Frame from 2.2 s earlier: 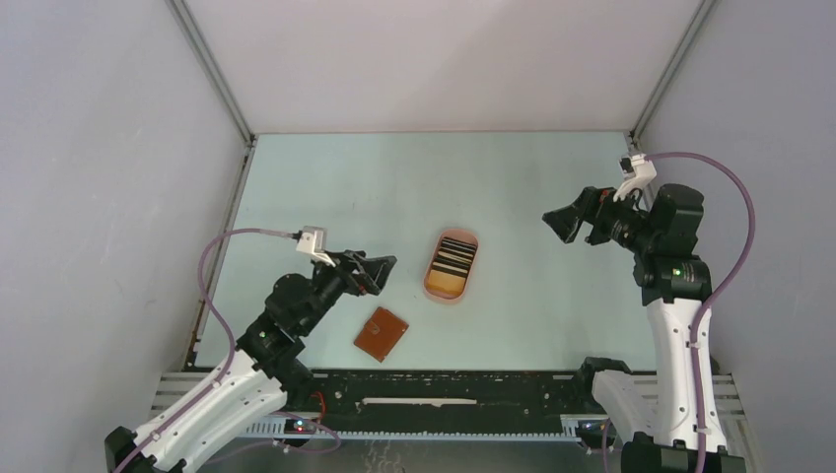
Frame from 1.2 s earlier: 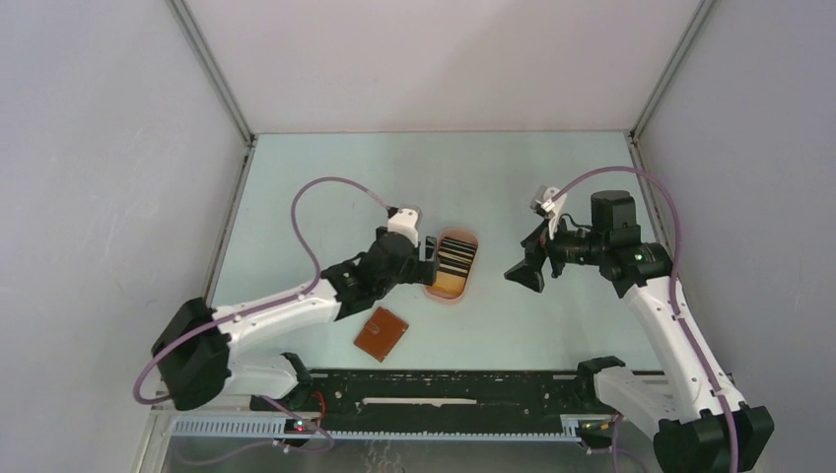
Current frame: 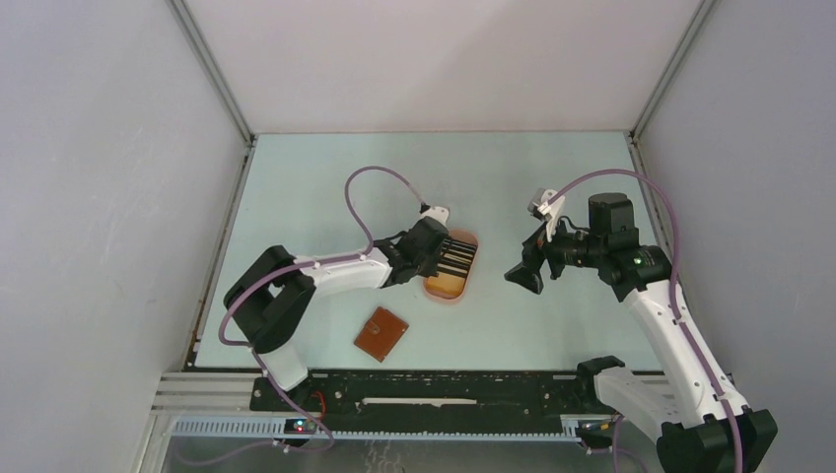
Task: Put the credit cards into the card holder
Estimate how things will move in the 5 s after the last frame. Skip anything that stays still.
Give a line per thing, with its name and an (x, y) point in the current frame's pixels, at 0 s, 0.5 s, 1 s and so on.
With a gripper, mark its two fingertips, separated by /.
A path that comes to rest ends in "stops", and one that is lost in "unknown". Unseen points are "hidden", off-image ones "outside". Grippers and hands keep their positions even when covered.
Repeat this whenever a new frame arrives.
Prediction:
pink oval tray of cards: (451, 265) (483, 259) (530, 249) stops
robot's left gripper: (430, 262)/(430, 262) (466, 249)/(466, 249) (522, 235)/(522, 235) (503, 230)/(513, 236) (414, 262)/(432, 272) (360, 303)/(381, 304) (366, 316)/(380, 318) (372, 325)/(386, 328) (373, 326)/(382, 328) (367, 330)/(378, 332) (376, 330)/(376, 330)
robot's right gripper: (505, 275)/(522, 246) (511, 268)/(530, 241) (521, 257)/(544, 233) (523, 256)/(546, 233) (506, 299)/(512, 265) stops

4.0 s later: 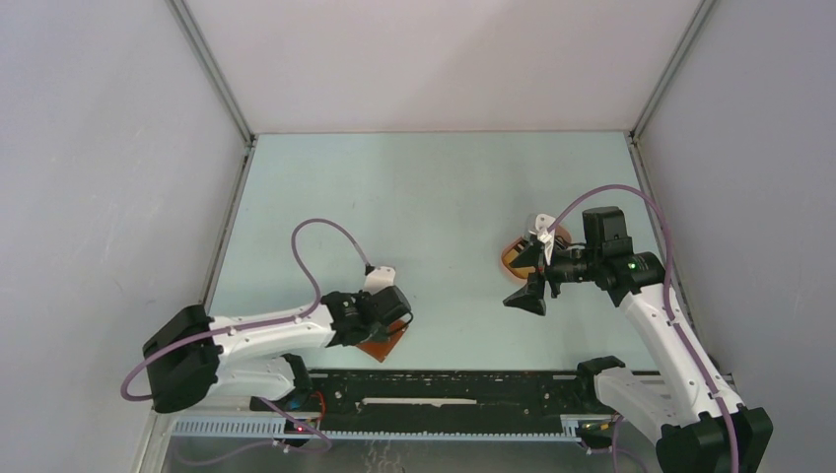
brown leather card holder: (380, 333) (383, 331) (385, 329) (388, 327) (419, 304) (441, 294) (444, 293) (447, 299) (455, 313) stops
robot's left gripper: (372, 327)/(381, 328) (367, 330)/(378, 332) (376, 330)/(376, 330) (380, 322)/(380, 322) (407, 303)/(407, 303) (436, 286)/(436, 286) (437, 286)/(437, 286) (409, 284)/(409, 284) (407, 297)/(422, 318) (414, 303)/(435, 324) (428, 296)/(451, 310)
robot's right gripper: (503, 301)/(509, 266) (503, 301)/(509, 266) (503, 301)/(509, 266) (501, 303)/(504, 269) (475, 299)/(482, 279) (456, 292)/(466, 288) (457, 286)/(457, 286) (457, 288)/(457, 288) (465, 303)/(465, 303) stops

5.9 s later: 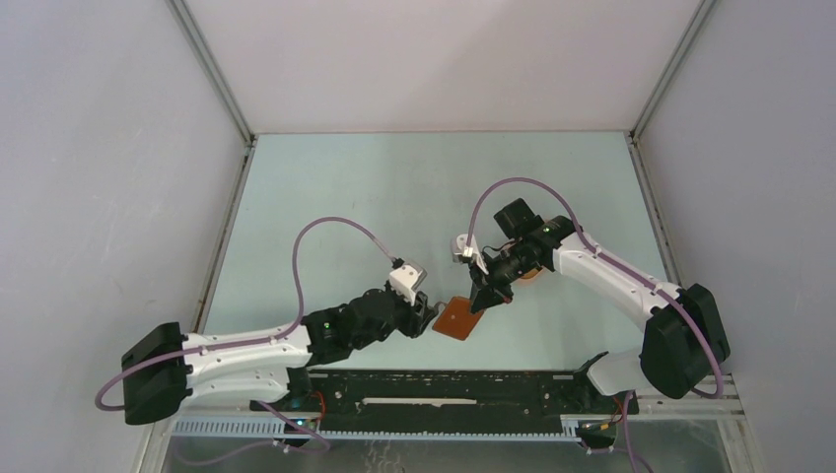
brown leather card holder: (458, 318) (461, 323) (463, 328) (466, 332) (467, 334) (469, 336) (470, 340) (471, 342) (472, 344) (470, 341) (454, 312)
robot's left gripper: (424, 301)/(436, 310) (426, 301)/(443, 318) (432, 311)/(445, 330) (436, 317)/(447, 338) (439, 321)/(449, 345) (443, 326)/(451, 345) (451, 336)/(455, 352) (454, 341)/(456, 352) (458, 349)/(458, 349) (458, 347)/(458, 347) (440, 321)/(440, 321)
robot's right gripper: (469, 309)/(469, 309) (470, 313)/(470, 313) (475, 320)/(475, 320) (478, 323)/(478, 323) (479, 325)/(479, 325) (480, 327)/(480, 327) (480, 330)/(480, 330) (481, 332)/(481, 332) (482, 334)/(482, 334) (484, 339)/(476, 327) (479, 320)/(473, 286)

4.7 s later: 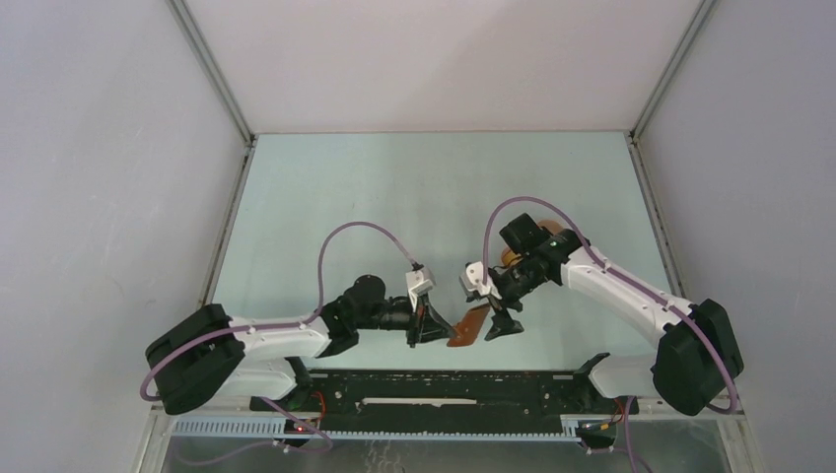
brown leather card holder: (468, 325) (442, 301) (440, 283) (439, 274) (434, 269) (434, 276) (434, 290) (437, 293) (439, 289) stops
robot's left gripper: (455, 332)/(455, 332) (435, 313)/(435, 313) (441, 288)/(441, 288) (440, 287)/(440, 287) (434, 285)/(434, 285) (413, 283)/(413, 283) (395, 289)/(395, 289) (404, 294)/(404, 294) (408, 294)/(408, 294) (411, 297)/(411, 297) (413, 299)/(413, 299)
robot's right gripper: (485, 337)/(469, 303) (467, 294)/(469, 269) (443, 267)/(463, 261) (448, 264)/(458, 262) (452, 263)/(452, 263) (455, 271)/(455, 271) (465, 276)/(465, 276) (474, 274)/(474, 274) (474, 270)/(479, 267) (458, 269)/(462, 262) (462, 282)/(468, 277)

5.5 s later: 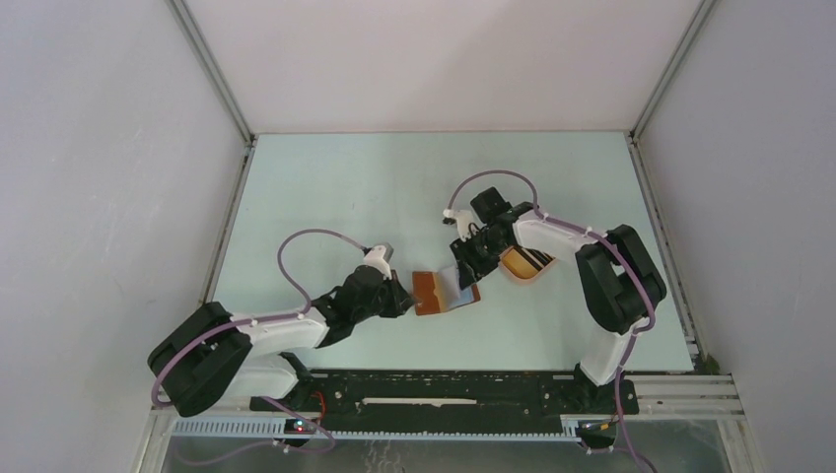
robot's right gripper: (461, 287)/(468, 282) (457, 290)/(465, 280) (450, 298)/(455, 292) (446, 302)/(446, 302) (435, 298)/(435, 298) (430, 302)/(430, 302) (432, 301)/(433, 300) (437, 296)/(438, 295) (448, 281)/(449, 280) (452, 282)/(454, 281) (445, 277)/(447, 275)

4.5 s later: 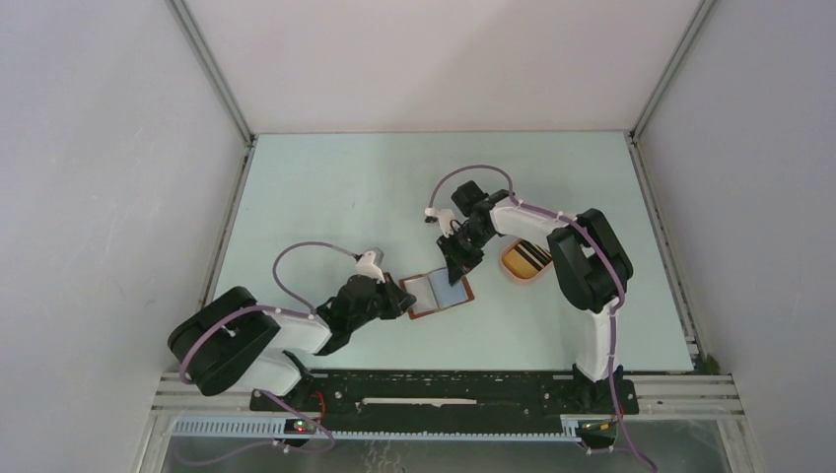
robot's left gripper: (413, 298)/(414, 298) (413, 296)/(418, 296) (395, 266)/(416, 276) (422, 256)/(439, 266) (433, 269)/(440, 274) (437, 280)/(439, 281) (426, 292)/(430, 294) (410, 282)/(415, 284) (402, 279)/(409, 281) stops
robot's right gripper: (451, 283)/(453, 282) (446, 276)/(447, 274) (457, 253)/(469, 228) (461, 275)/(461, 275) (418, 294)/(419, 294) (417, 292)/(423, 291) (420, 282)/(427, 277) (494, 240)/(507, 226) (520, 250)/(540, 241) (519, 254)/(538, 246) (513, 264)/(527, 257)

